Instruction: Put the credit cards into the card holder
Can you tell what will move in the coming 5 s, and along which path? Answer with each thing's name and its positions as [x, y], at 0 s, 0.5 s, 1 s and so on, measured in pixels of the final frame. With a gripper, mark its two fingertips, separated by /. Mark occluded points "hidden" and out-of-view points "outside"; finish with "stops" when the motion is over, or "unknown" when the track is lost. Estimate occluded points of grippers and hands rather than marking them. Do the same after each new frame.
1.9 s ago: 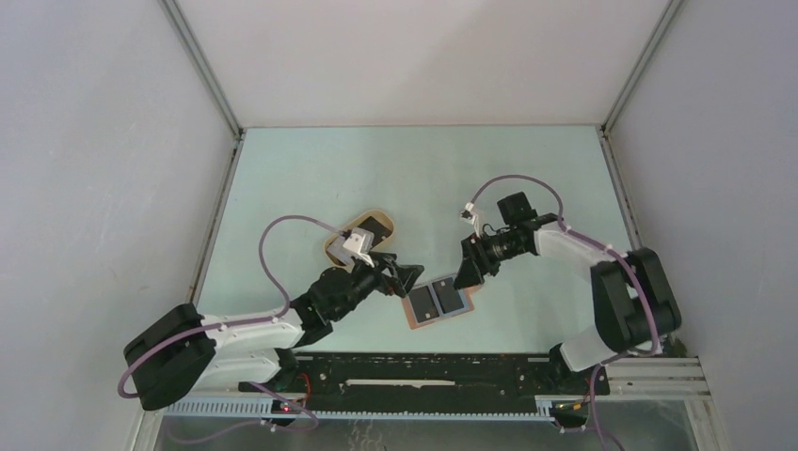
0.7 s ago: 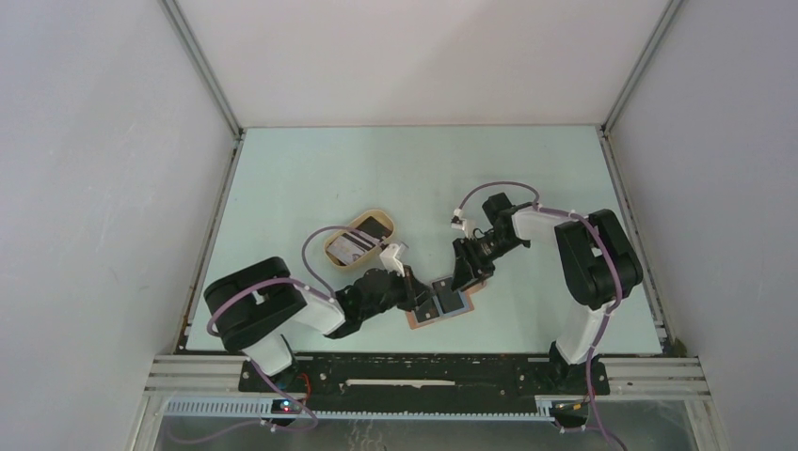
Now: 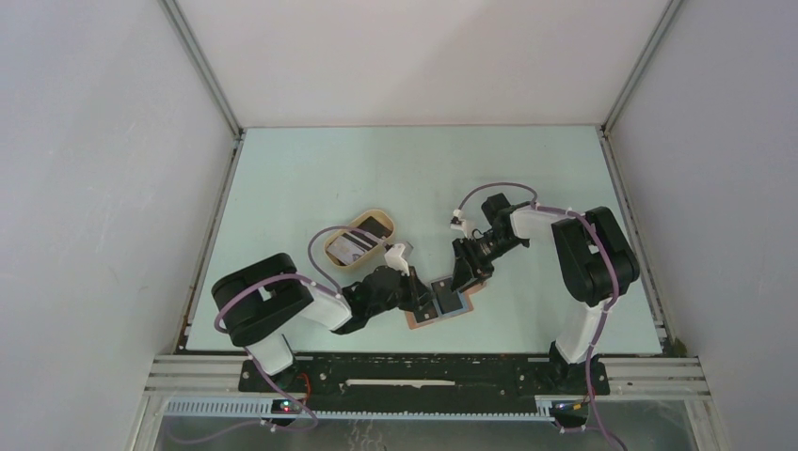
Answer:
robot's left gripper: [435, 294]/[435, 294] [435, 294]/[435, 294] [437, 293]/[437, 293] [436, 294]/[438, 294] [429, 291]/[437, 293] [428, 296]/[439, 298] [424, 299]/[437, 301] [419, 298]/[432, 300] [399, 291]/[411, 293] [351, 232]/[377, 234] [320, 226]/[347, 220]
robot's right gripper: [450, 291]/[458, 290] [450, 290]/[457, 290] [449, 289]/[452, 289] [449, 289]/[451, 289] [445, 289]/[447, 290] [439, 293]/[442, 294] [431, 295]/[436, 298] [429, 298]/[435, 300] [437, 292]/[444, 293] [453, 258]/[457, 241] [402, 226]/[403, 205]

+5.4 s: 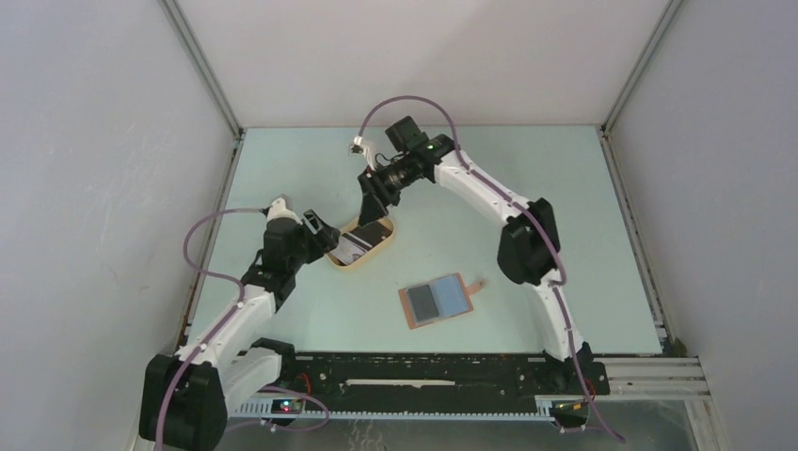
robot's left gripper: [317, 242]/[336, 232] [325, 254]/[336, 247] [330, 262]/[335, 259] stops
robot's right gripper: [361, 224]/[366, 215] [347, 236]/[356, 233] [346, 240]/[356, 237] [345, 245]/[355, 242] [344, 246]/[353, 244] [344, 246]/[353, 246] [340, 242]/[347, 244] [337, 246]/[344, 247] [339, 251]/[342, 251] [339, 254]/[344, 254] [348, 255]/[348, 255]

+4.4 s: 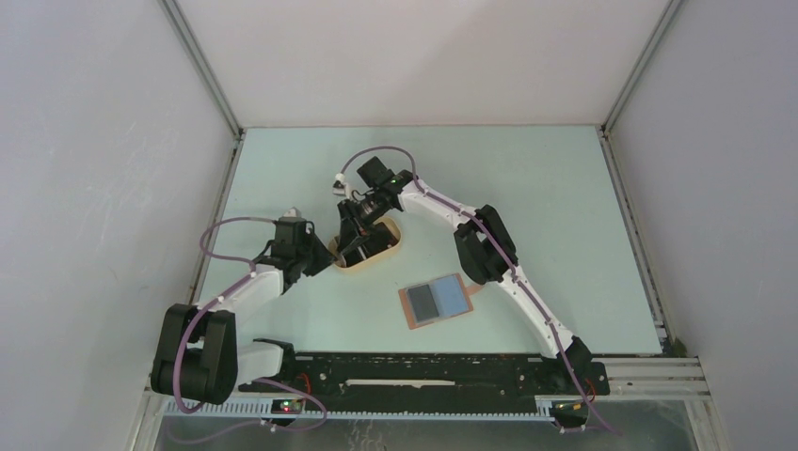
silver-white credit card: hidden hidden [350, 244] [356, 235] [363, 225] [364, 224] [363, 224] [361, 230] stops
robot's left gripper: [333, 261]/[335, 259] [334, 261]/[336, 259] [328, 250]/[338, 244] [332, 235]/[350, 228] [344, 219]/[354, 216] [355, 219]/[356, 218] [356, 219]/[356, 219] [355, 226]/[355, 226] stops
robot's right gripper: [338, 254]/[342, 254] [344, 255]/[346, 255] [355, 247]/[355, 247] [368, 220]/[368, 220] [367, 224]/[367, 224] [365, 226]/[365, 226] [366, 224]/[366, 224] [367, 230]/[367, 230] [366, 227]/[367, 229] [368, 218]/[369, 221] [367, 217]/[368, 219]

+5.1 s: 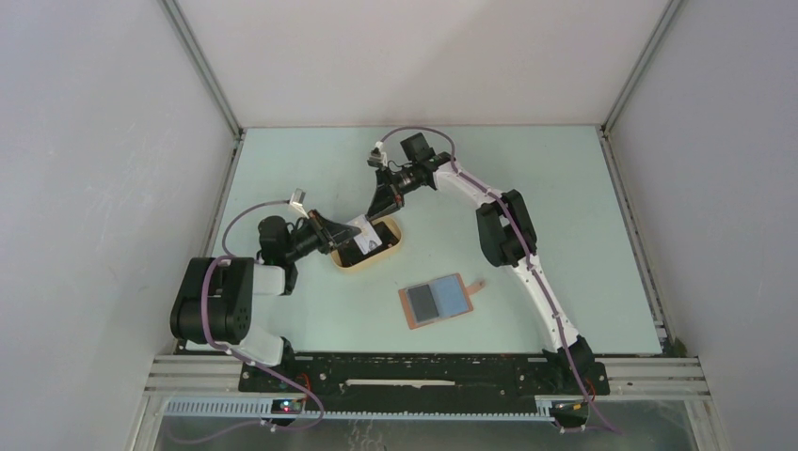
silver-white credit card: [364, 234] [364, 234] [364, 234] [364, 234] [363, 233] [362, 232] [360, 234] [355, 244] [353, 249] stops
black credit card: hidden hidden hidden hidden hidden hidden hidden [365, 228] [376, 226] [389, 224] [407, 242]
robot's left gripper: [359, 229]/[359, 229] [359, 229]/[359, 229] [359, 229]/[359, 229] [359, 229]/[359, 229] [360, 230]/[360, 230] [360, 230]/[360, 230] [353, 225]/[354, 225] [351, 233]/[353, 231] [344, 230]/[347, 227] [345, 215]/[356, 216] [381, 244]/[392, 257]
robot's right gripper: [367, 218]/[368, 219] [367, 219]/[368, 219] [368, 218]/[368, 218] [369, 217]/[369, 217] [370, 216]/[370, 217] [371, 216]/[371, 216] [368, 215]/[368, 215] [371, 214]/[371, 214] [378, 211]/[378, 211] [396, 205]/[396, 205] [445, 248]/[445, 248]

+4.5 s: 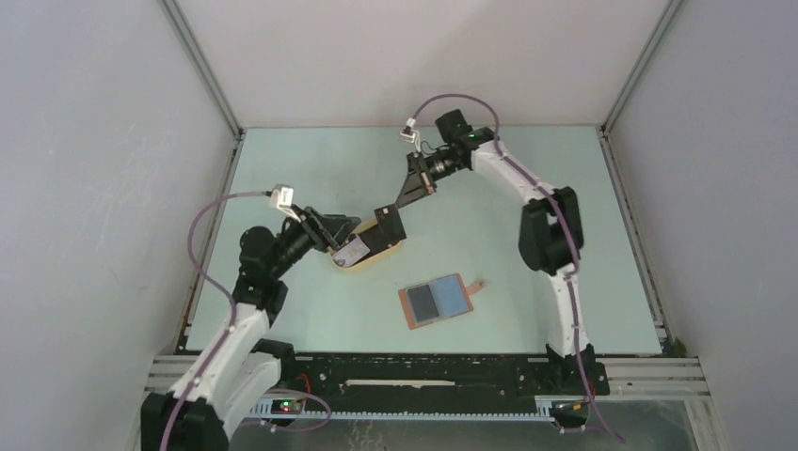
black credit card: [390, 224] [408, 243] [427, 262] [445, 281] [444, 282] [449, 292] [450, 299] [444, 292] stops
robot's left gripper: [346, 216]/[358, 218] [384, 245]/[395, 259] [411, 262]/[423, 273] [434, 273]/[437, 277] [439, 274]/[439, 274] [435, 270]/[436, 272] [386, 259]/[402, 269] [375, 275]/[396, 280] [387, 281]/[406, 285] [406, 289]/[409, 289] [418, 295]/[418, 295]
robot's right gripper: [398, 204]/[398, 204] [446, 250]/[446, 250] [451, 262]/[451, 262] [451, 262]/[451, 262] [451, 264]/[450, 262] [448, 266]/[448, 266] [459, 291]/[459, 291] [447, 278]/[447, 278] stops

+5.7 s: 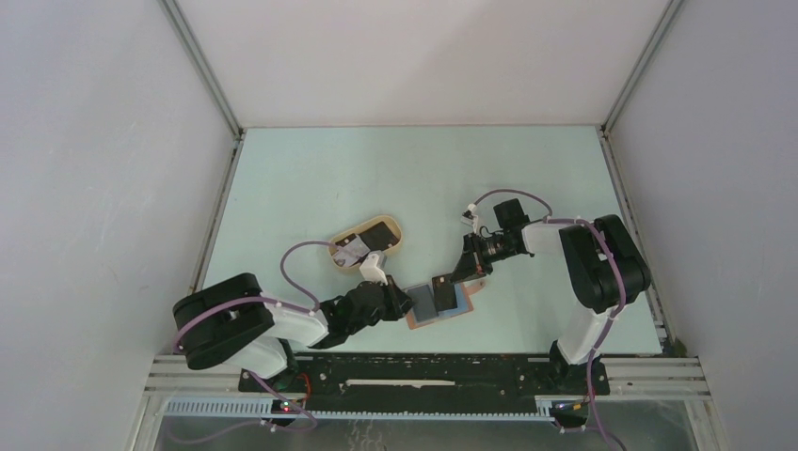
robot's left gripper: [416, 300]/[416, 300] [416, 300]/[416, 300] [416, 300]/[416, 300] [416, 300]/[416, 300] [416, 300]/[416, 300] [418, 302]/[418, 302] [424, 301]/[424, 301] [415, 295]/[419, 295] [399, 302]/[404, 302] [395, 306]/[396, 306] [402, 312]/[402, 312]
robot's right gripper: [450, 280]/[450, 280] [449, 281]/[449, 281] [448, 284]/[448, 284] [445, 289]/[445, 289] [443, 290]/[443, 290] [439, 291]/[439, 291] [437, 290]/[438, 291] [433, 292]/[436, 292] stops

